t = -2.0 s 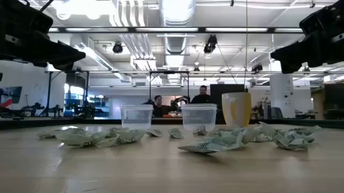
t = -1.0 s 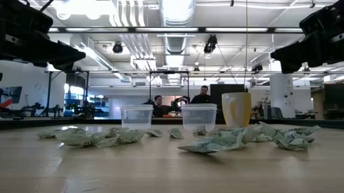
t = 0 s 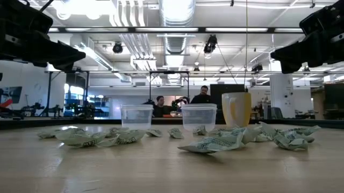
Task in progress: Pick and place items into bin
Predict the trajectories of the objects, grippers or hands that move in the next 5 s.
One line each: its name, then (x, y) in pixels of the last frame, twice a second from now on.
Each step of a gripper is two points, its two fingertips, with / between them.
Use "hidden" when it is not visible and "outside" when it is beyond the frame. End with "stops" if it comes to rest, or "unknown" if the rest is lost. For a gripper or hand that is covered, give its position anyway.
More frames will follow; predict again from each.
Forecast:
robot's left gripper: (83, 65)/(78, 63) (83, 65)/(78, 63) (83, 65)/(78, 63) (84, 64)/(78, 63) (87, 35)/(82, 31) outside outside (126, 6)/(120, 3) (96, 63)/(90, 61) (64, 102)/(59, 101) (58, 124)/(53, 125)
robot's right gripper: (274, 55)/(271, 57) (274, 55)/(271, 57) (272, 44)/(270, 46) (274, 16)/(271, 19) (278, 5)/(275, 8) outside outside (251, 10)/(249, 12) (246, 40)/(243, 41) (244, 56)/(241, 57) (242, 56)/(240, 57)

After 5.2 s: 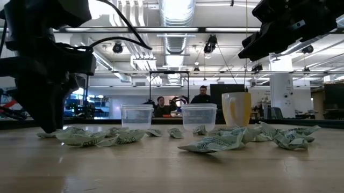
crumpled pale green wrapper: (50, 134) (49, 135) (63, 121) (103, 94) (138, 86) (139, 107) (140, 118) stops
robot's left gripper: (58, 128)/(53, 130) (53, 132)/(47, 133) (52, 130)/(51, 130) (111, 77)/(111, 77) (134, 91)/(134, 91) (134, 96)/(134, 98) (137, 84)/(137, 86) (133, 79)/(132, 81) (128, 62)/(126, 62) stops
robot's right gripper: (242, 55)/(240, 57) (242, 56)/(240, 57) (243, 56)/(240, 58) (242, 56)/(240, 57) (242, 56)/(240, 57) (243, 57)/(241, 58) (264, 80)/(262, 81) (272, 95)/(270, 96) (275, 120)/(272, 119) (267, 126)/(262, 125) (268, 134)/(263, 132)

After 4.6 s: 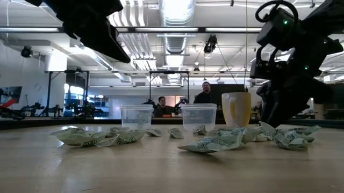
crumpled pale green wrapper: (263, 129) (261, 125) (259, 121) (233, 98) (206, 75) (200, 89) (199, 97) (199, 103) (193, 119) stops
robot's left gripper: (128, 61)/(126, 61) (128, 61)/(126, 60) (128, 60)/(126, 60) (128, 60)/(126, 60) (128, 60)/(126, 60) (128, 60)/(126, 60) (128, 60)/(126, 60) (128, 60)/(126, 60) (121, 64)/(118, 62) (115, 90)/(111, 89) (113, 119)/(110, 120)
robot's right gripper: (268, 130)/(262, 127) (265, 131)/(262, 129) (258, 122)/(258, 122) (229, 93)/(229, 93) (202, 77)/(202, 77) (191, 94)/(191, 94) (198, 94)/(198, 94) (200, 97)/(200, 95) (197, 92)/(196, 89) (203, 93)/(200, 90) (206, 95)/(204, 92)

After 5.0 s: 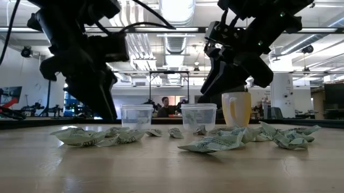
crumpled pale green wrapper: (116, 132) (116, 132) (116, 132) (121, 114) (126, 95) (131, 76) (134, 86) (137, 95) (134, 124) stops
robot's left gripper: (113, 117)/(110, 119) (113, 123)/(110, 125) (114, 127)/(110, 129) (112, 128)/(111, 128) (115, 117)/(115, 117) (131, 74)/(131, 74) (135, 82)/(135, 82) (134, 93)/(134, 93) (134, 90)/(135, 93) (134, 87)/(135, 90) (133, 88)/(133, 91)
robot's right gripper: (206, 95)/(203, 92) (208, 96)/(205, 94) (209, 99)/(207, 96) (210, 100)/(208, 97) (210, 100)/(208, 98) (210, 100)/(208, 98) (210, 99)/(208, 97) (210, 99)/(208, 98) (211, 100)/(209, 99) (231, 113)/(228, 112) (234, 126)/(231, 124)

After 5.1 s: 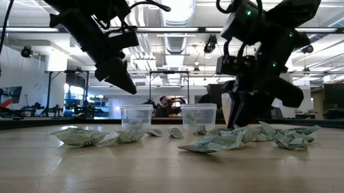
crumpled pale green wrapper: (224, 131) (224, 131) (225, 130) (212, 103) (203, 87) (198, 92) (195, 103) (198, 110) (202, 118) (204, 123) (204, 123)
robot's left gripper: (133, 88)/(133, 91) (132, 88)/(133, 91) (133, 88)/(133, 91) (133, 88)/(133, 91) (133, 88)/(133, 91) (133, 88)/(134, 90) (133, 88)/(134, 90) (133, 88)/(134, 90) (133, 85)/(133, 88) (107, 79)/(101, 78) (101, 102)/(94, 103)
robot's right gripper: (234, 131)/(231, 129) (232, 129)/(232, 128) (232, 127)/(232, 127) (223, 99)/(223, 99) (205, 87)/(205, 87) (201, 88)/(201, 88) (201, 101)/(201, 101) (207, 106)/(207, 105) (205, 90)/(204, 87) (227, 85)/(222, 83) (242, 97)/(238, 96)

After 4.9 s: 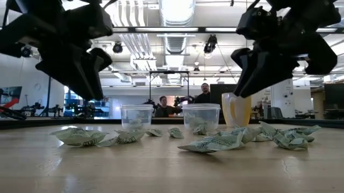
crumpled pale green wrapper: (89, 134) (89, 134) (89, 134) (87, 135) (99, 118) (116, 96) (134, 84) (135, 94) (136, 114) (136, 120) (136, 120)
robot's left gripper: (101, 98)/(93, 98) (98, 114)/(95, 113) (91, 128)/(90, 129) (84, 130)/(83, 132) (87, 128)/(87, 128) (121, 89)/(121, 90) (134, 82)/(134, 82) (134, 95)/(134, 95) (135, 94)/(135, 96) (141, 84)/(141, 86) (141, 72)/(141, 74)
robot's right gripper: (242, 96)/(237, 95) (242, 97)/(238, 96) (242, 97)/(238, 96) (241, 97)/(238, 96) (241, 97)/(238, 96) (241, 96)/(238, 96) (240, 96)/(237, 95) (240, 96)/(237, 95) (240, 96)/(237, 95) (246, 102)/(243, 102) (280, 120)/(277, 120)

